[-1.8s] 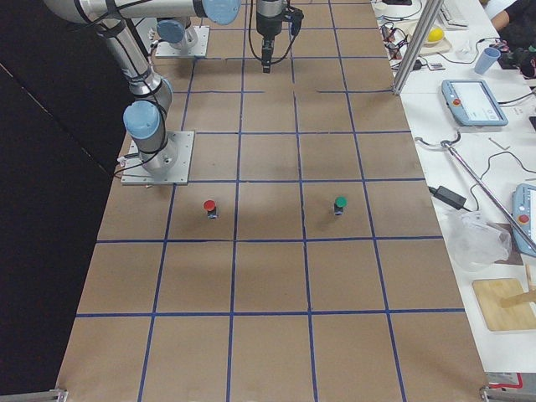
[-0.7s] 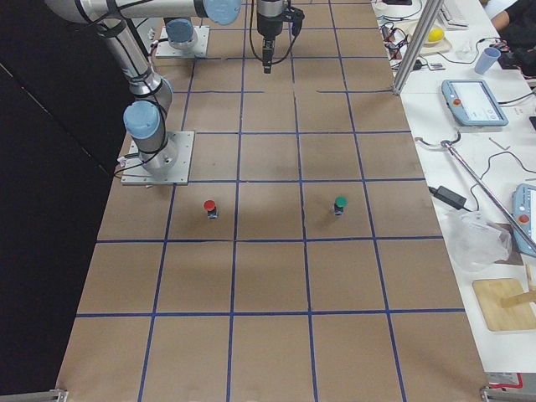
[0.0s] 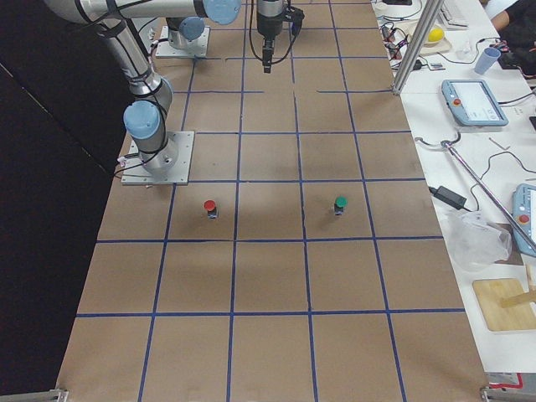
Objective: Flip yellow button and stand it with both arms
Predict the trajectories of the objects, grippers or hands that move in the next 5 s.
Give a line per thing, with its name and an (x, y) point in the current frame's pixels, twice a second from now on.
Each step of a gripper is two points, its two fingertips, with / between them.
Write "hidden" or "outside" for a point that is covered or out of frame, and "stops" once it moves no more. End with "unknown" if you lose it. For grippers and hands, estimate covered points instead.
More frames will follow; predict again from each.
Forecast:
robot's left gripper: outside outside/(266, 3) (266, 4)/(263, 12) (267, 5)/(264, 13) (267, 5)/(265, 12) (268, 6)/(266, 12) (269, 7)/(268, 10) (272, 2)/(271, 5) outside/(288, 1) (298, 8)/(300, 7) (298, 2)/outside
robot's right gripper: (270, 55)/(267, 72) (273, 58)/(270, 75) (277, 51)/(268, 69) (286, 39)/(270, 55) (287, 30)/(269, 45) (287, 22)/(268, 38) (287, 19)/(268, 34) (283, 20)/(263, 35) (287, 14)/(266, 29) (291, 0)/(268, 12) (300, 3)/(275, 12)

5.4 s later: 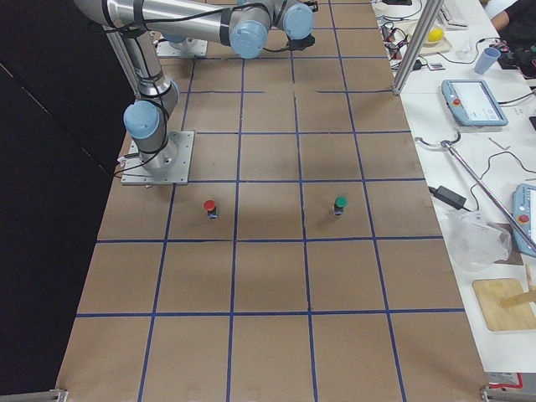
robot's left gripper: outside outside outside outside outside outside outside outside outside (306, 6)/outside (310, 13)/(318, 4)
robot's right gripper: (306, 6)/(281, 13) outside/(286, 2) outside outside outside outside outside outside (311, 7)/(301, 10) (304, 37)/(296, 44) (289, 84)/(287, 94)

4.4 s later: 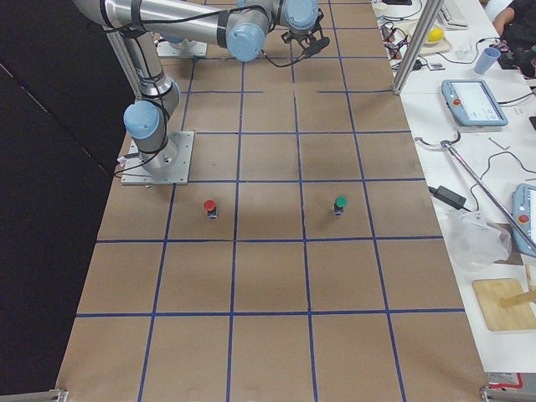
yellow push button: hidden hidden hidden (283, 163) (282, 187) (280, 197) (278, 200) stops
robot's left gripper: (305, 4)/outside (310, 13)/(318, 2) (308, 7)/(317, 7) outside outside stops
robot's right gripper: (306, 32)/(297, 38) (292, 76)/(289, 85) (282, 122)/(286, 132) (282, 157)/(290, 163) (279, 181)/(289, 185) (275, 192)/(285, 194) (273, 196)/(283, 197) (271, 196)/(282, 197) (266, 195)/(288, 198) (264, 174)/(288, 183) (269, 134)/(285, 152)

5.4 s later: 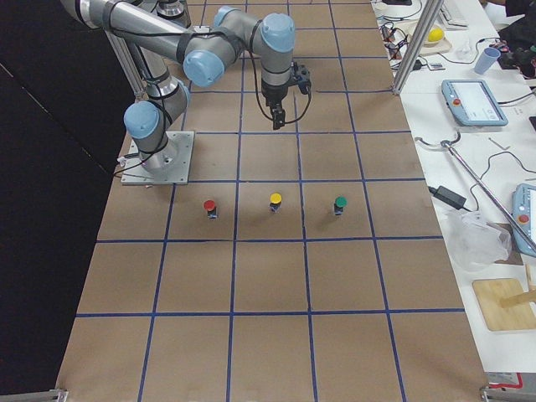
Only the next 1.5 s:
robot's right gripper: (271, 97)/(275, 119) (271, 53)/(265, 72) (263, 53)/(258, 69) (260, 54)/(255, 70)

